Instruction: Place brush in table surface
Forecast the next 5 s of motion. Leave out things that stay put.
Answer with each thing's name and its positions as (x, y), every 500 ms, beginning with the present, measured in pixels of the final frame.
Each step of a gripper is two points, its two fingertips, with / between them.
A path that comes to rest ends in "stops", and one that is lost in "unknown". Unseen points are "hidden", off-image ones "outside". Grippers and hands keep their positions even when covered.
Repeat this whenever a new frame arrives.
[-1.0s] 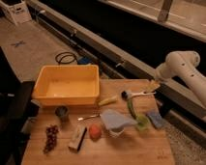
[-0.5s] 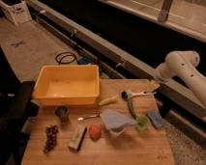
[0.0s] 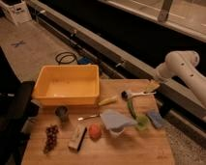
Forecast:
robot's right gripper: (147, 90)/(152, 73) (147, 90)/(152, 73) (147, 90)/(152, 73) (146, 89)/(151, 71) (139, 93)/(142, 75) (137, 95)/(139, 77) (135, 96)/(137, 79) (134, 99)/(137, 85) (134, 98)/(136, 90) (136, 93)/(136, 93) (137, 93)/(137, 92)

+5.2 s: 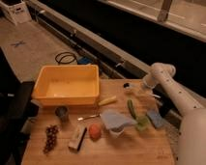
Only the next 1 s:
white dish brush with black bristles: (140, 91) (134, 84) (129, 87)
robot's right gripper: (137, 91)/(138, 90) (131, 85)/(132, 84) (127, 88)/(127, 87)

